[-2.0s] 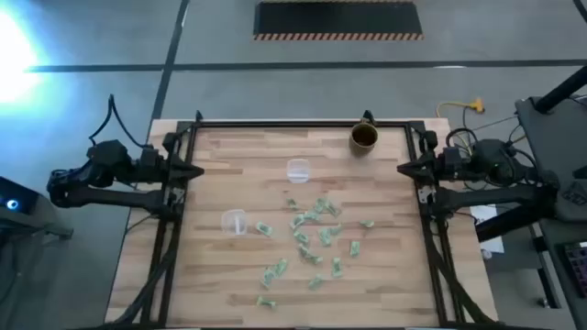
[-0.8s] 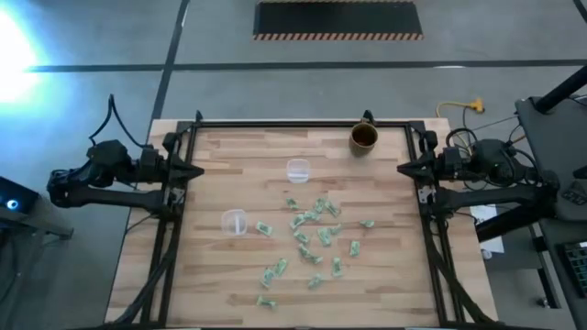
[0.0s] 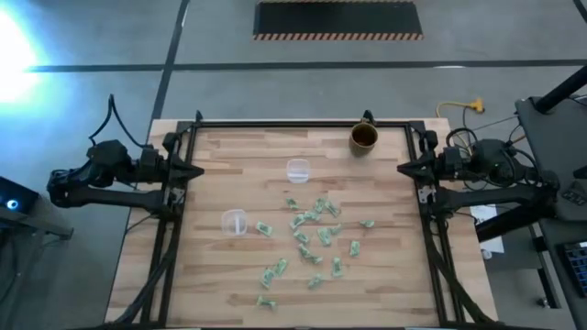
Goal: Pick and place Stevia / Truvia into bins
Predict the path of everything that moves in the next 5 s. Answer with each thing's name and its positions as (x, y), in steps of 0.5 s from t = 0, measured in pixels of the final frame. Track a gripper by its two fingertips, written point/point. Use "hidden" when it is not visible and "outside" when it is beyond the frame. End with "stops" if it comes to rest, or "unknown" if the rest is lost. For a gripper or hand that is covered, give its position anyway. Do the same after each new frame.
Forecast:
robot's left gripper: (214, 172)/(214, 172) (214, 172)/(214, 172) (206, 160)/(206, 160) (204, 158)/(204, 158) (246, 172)/(246, 172) (257, 189)/(257, 189) (281, 191)/(277, 201) (291, 209)/(286, 219) (267, 209)/(266, 220) (265, 216)/(264, 226) (265, 219)/(264, 229)
robot's right gripper: (397, 169)/(397, 168) (396, 163)/(396, 163) (391, 162)/(391, 162) (382, 166)/(382, 166) (373, 161)/(373, 160) (355, 169)/(355, 168) (353, 177)/(352, 167) (350, 198)/(348, 188) (350, 203)/(349, 195) stops

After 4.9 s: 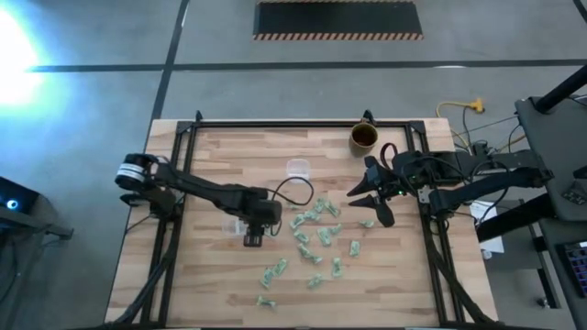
green sweetener packet: (264, 228) (264, 228) (264, 228) (264, 228) (264, 228) hidden hidden hidden (238, 226) hidden (235, 226)
robot's left gripper: (265, 219)/(263, 228) (265, 221)/(263, 230) (266, 221)/(264, 230) (265, 225)/(265, 226) (265, 226)/(265, 226) (272, 217)/(272, 217) (239, 210)/(239, 210) (232, 218)/(232, 218) (235, 215)/(235, 222) (247, 209)/(248, 216) (256, 206)/(257, 213)
robot's right gripper: (350, 204)/(348, 197) (350, 204)/(348, 198) (349, 204)/(348, 197) (349, 203)/(348, 198) (349, 203)/(349, 198) (349, 203)/(349, 199) (349, 204)/(349, 200) (349, 204)/(348, 200) (350, 205)/(349, 201) (371, 218)/(371, 214) (370, 223)/(371, 216)

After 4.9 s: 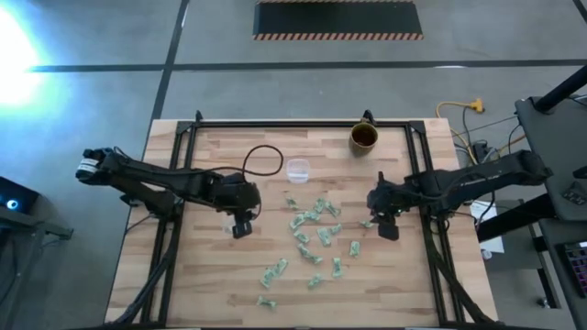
green sweetener packet: (367, 224) (367, 224) (363, 221) (358, 219) (346, 208) (321, 186) hidden hidden (299, 175) stops
robot's left gripper: (256, 207)/(257, 214) (258, 204)/(259, 211) (259, 204)/(260, 211) (259, 203)/(260, 210) (263, 203)/(264, 210) (263, 203)/(264, 210) (260, 206)/(262, 213) (260, 209)/(261, 216) (260, 209)/(261, 216) (272, 208)/(273, 215) (271, 208)/(272, 215)
robot's right gripper: (371, 222)/(371, 216) (361, 226)/(362, 219) (362, 225)/(362, 219) (359, 222)/(359, 221) (339, 207)/(339, 207) (315, 181)/(315, 181) (295, 166)/(295, 166) (296, 169)/(296, 169) (295, 173)/(297, 165) (325, 191)/(325, 184) (333, 206)/(334, 200)

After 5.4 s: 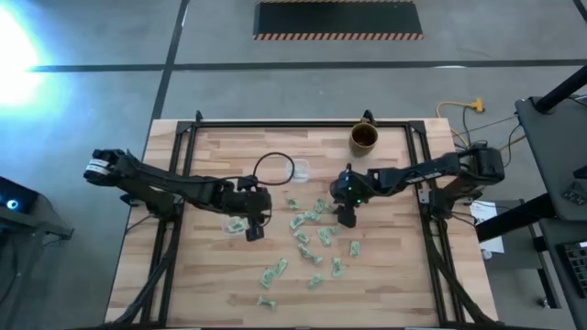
green sweetener packet: (332, 209) (332, 209) (329, 205) (315, 185) hidden (299, 174) stops
robot's right gripper: (332, 213)/(333, 204) (331, 209)/(333, 202) (331, 204)/(331, 204) (314, 183)/(314, 183) (299, 172)/(299, 172) (297, 172)/(298, 169) (307, 191)/(307, 185) (320, 205)/(320, 201) (320, 201)/(320, 196) (320, 203)/(320, 196) (319, 204)/(320, 201)

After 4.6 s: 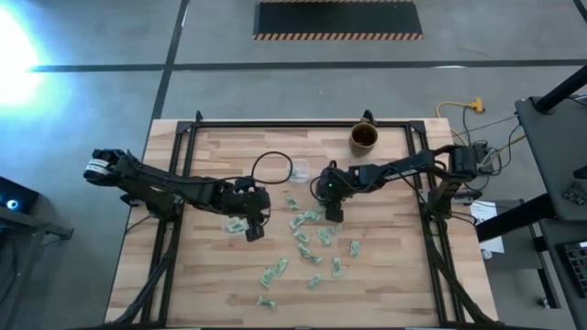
green sweetener packet: (319, 205) (317, 200) (310, 188) (303, 175) (299, 170) stops
robot's right gripper: (321, 204)/(321, 198) (319, 203)/(319, 202) (316, 195)/(316, 195) (305, 171)/(305, 171) (303, 166)/(303, 165) (298, 183)/(299, 179) (309, 211)/(309, 208) (312, 218)/(311, 210) (316, 222)/(315, 212) (314, 224)/(313, 214) (314, 218)/(314, 213)

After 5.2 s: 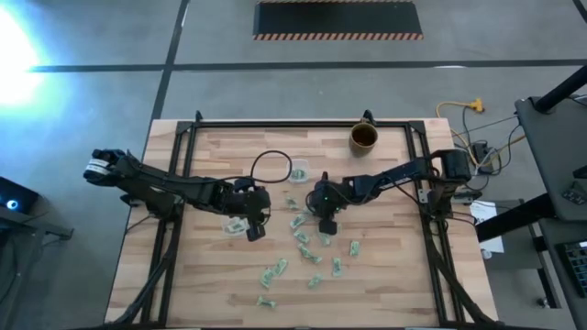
green sweetener packet: (309, 213) (306, 203) (302, 184) (303, 171) stops
robot's left gripper: (268, 207)/(270, 214) (268, 207)/(270, 214) (269, 206)/(271, 213) (269, 206)/(271, 212) (269, 206)/(271, 212) (269, 206)/(271, 212) (266, 207)/(268, 213) (269, 209)/(270, 216) (274, 207)/(275, 214) (271, 244)/(270, 251) (279, 261)/(280, 268)
robot's right gripper: (314, 216)/(314, 214) (310, 212)/(310, 212) (302, 181)/(302, 181) (303, 175)/(303, 175) (304, 174)/(304, 174) (299, 170)/(299, 167) (309, 188)/(308, 181) (306, 207)/(305, 202) (305, 205)/(305, 201) (325, 210)/(325, 207) (340, 210)/(340, 207)

